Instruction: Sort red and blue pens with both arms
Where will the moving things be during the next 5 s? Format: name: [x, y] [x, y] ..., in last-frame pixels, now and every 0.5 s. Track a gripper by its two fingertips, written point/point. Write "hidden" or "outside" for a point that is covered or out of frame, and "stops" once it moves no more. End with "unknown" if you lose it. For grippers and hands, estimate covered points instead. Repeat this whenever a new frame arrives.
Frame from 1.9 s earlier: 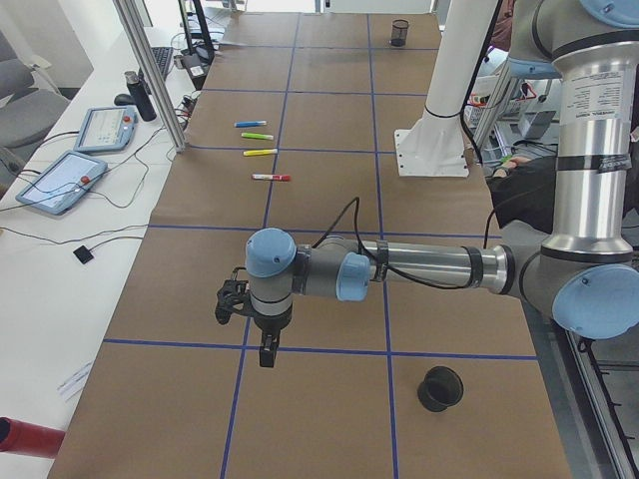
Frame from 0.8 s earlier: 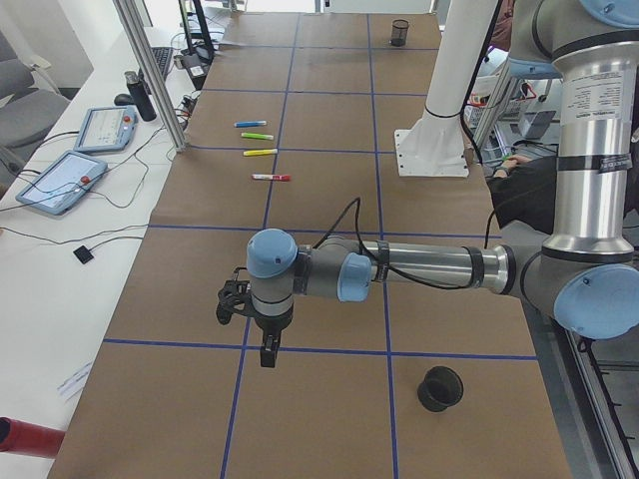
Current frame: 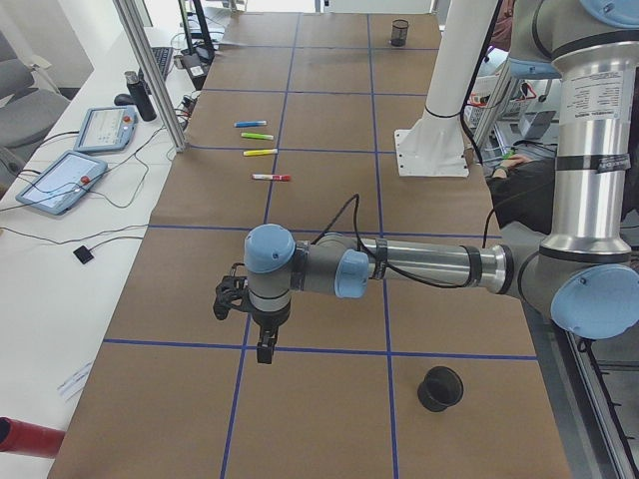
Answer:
robot's left gripper: [267, 359]/[275, 323] [256, 348]/[264, 313] [234, 293]/[247, 265] [233, 234]/[249, 212] [242, 198]/[253, 178] [251, 175]/[258, 158] [263, 179]/[270, 163] [269, 183]/[274, 168] [274, 183]/[279, 167] [277, 184]/[281, 170] [278, 183]/[281, 173]
robot's right gripper: [329, 8]/outside [326, 7]/outside [317, 10]/[317, 2] [306, 20]/[303, 11] [304, 24]/[301, 15] [305, 26]/[302, 19] stops

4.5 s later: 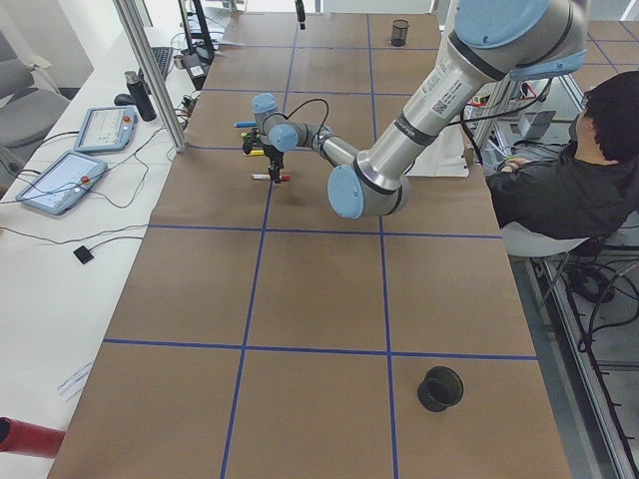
red and white marker pen: [272, 178] [272, 175] [272, 173] [270, 173] [260, 177] [252, 182] [246, 187] [243, 190] stops
robot's left gripper: [277, 184]/[281, 170] [278, 183]/[281, 173] [279, 182]/[281, 176] [281, 172]/[282, 169] [268, 177]/[268, 174] [258, 190]/[258, 187] [254, 194]/[254, 190] stops
robot's right gripper: [304, 31]/[302, 23] [305, 31]/[302, 23] [305, 31]/[302, 23] [304, 30]/[302, 22] [302, 35]/[299, 27] [287, 67]/[286, 57] [273, 94]/[275, 83] [275, 96]/[278, 87] [278, 99]/[282, 90] [272, 106]/[276, 96] [267, 111]/[269, 99]

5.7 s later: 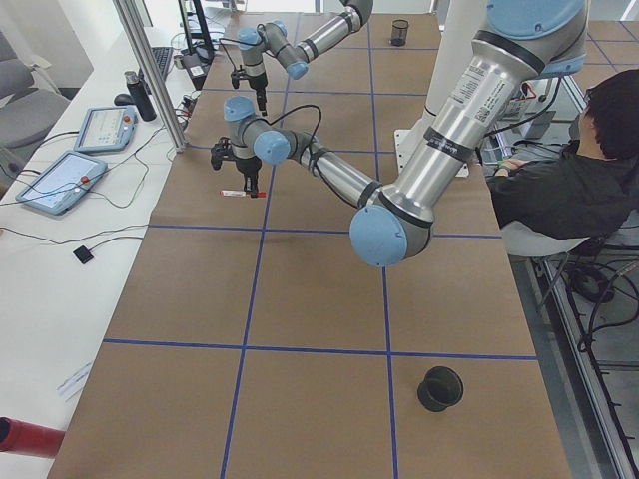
red and white marker pen: [244, 194] [244, 193] [244, 193] [244, 193] [244, 193] [243, 192] [242, 192] [244, 198] [246, 207] [267, 253] [291, 303]
blue marker pen: hidden hidden hidden hidden hidden hidden hidden hidden [284, 47] [305, 35] [330, 21]
robot's left gripper: [254, 198]/[255, 194] [254, 197]/[255, 194] [254, 197]/[254, 193] [254, 196]/[255, 193] [254, 196]/[255, 193] [254, 196]/[255, 193] [253, 196]/[254, 193] [249, 196]/[249, 193] [257, 209]/[258, 205] [271, 254]/[272, 250] [302, 316]/[303, 311]
robot's right gripper: [264, 117]/[264, 105] [260, 125]/[259, 112] [260, 127]/[260, 115] [261, 127]/[260, 118] [261, 125]/[260, 121] [260, 124]/[260, 122] [256, 117]/[256, 115] [267, 91]/[267, 89] [291, 53]/[291, 50] [317, 34]/[316, 32] [343, 20]/[342, 19]

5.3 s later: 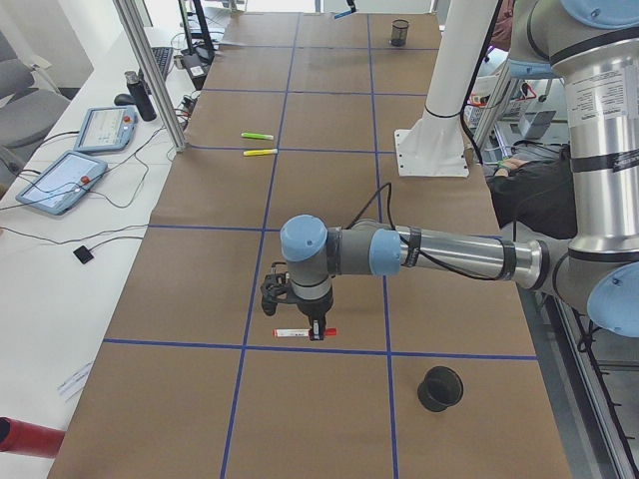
red and white marker pen: [305, 332] [342, 360] hidden hidden hidden hidden hidden hidden hidden [440, 382] [440, 382]
blue marker pen: [344, 13] [349, 11] [350, 9] [351, 7] [351, 5] [351, 5] [350, 5] [352, 4] [356, 3] [371, 2] [386, 4]
robot's left gripper: [321, 337]/[321, 331] [383, 371]/[381, 364] [429, 363]/[424, 358] [454, 341]/[448, 338] [458, 332]/[452, 329] [458, 338]/[451, 336] [460, 344]/[453, 342] [458, 350]/[442, 346] [449, 355]/[412, 343] [402, 350]/[365, 332] [345, 335]/[311, 311]
robot's right gripper: [356, 15]/[356, 13] [362, 10]/[363, 9] [364, 8]/[365, 6] [364, 7]/[364, 6] [362, 7]/[363, 5] [361, 6]/[361, 5] [360, 6]/[361, 5] [360, 7]/[361, 5] [365, 5]/[366, 4] [382, 2]/[383, 1] [395, 2]/[396, 1]

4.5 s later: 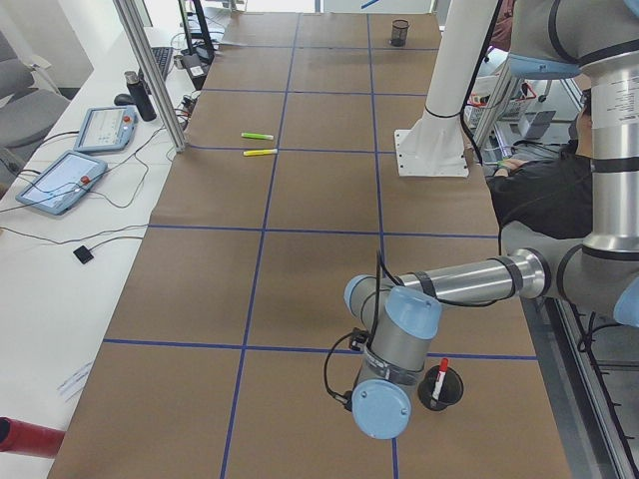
blue marker pen: [370, 2] [385, 4] [395, 8] [401, 14] [401, 24] [401, 30] stops
robot's left gripper: [405, 351]/[369, 333] [348, 336]/[314, 313] [313, 316]/[282, 289] [309, 313]/[278, 286] [308, 312]/[277, 285] [306, 310]/[275, 283] [289, 311]/[265, 277] [279, 339]/[268, 298] [271, 342]/[267, 303] [284, 370]/[283, 332] [289, 375]/[288, 337]
robot's right gripper: [381, 3]/[382, 1] [394, 2]/[396, 1] [405, 7]/[407, 6] [412, 8]/[414, 7] [411, 7]/[413, 6] [398, 7]/[406, 2] [367, 8]/[372, 3] [350, 4]/outside outside stops

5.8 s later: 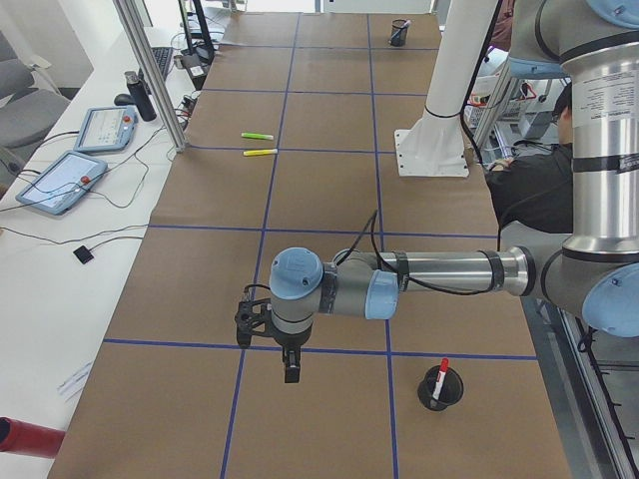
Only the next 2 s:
robot's left gripper: [289, 374]/[288, 335] [286, 350]/[287, 314] [294, 353]/[293, 317] stops

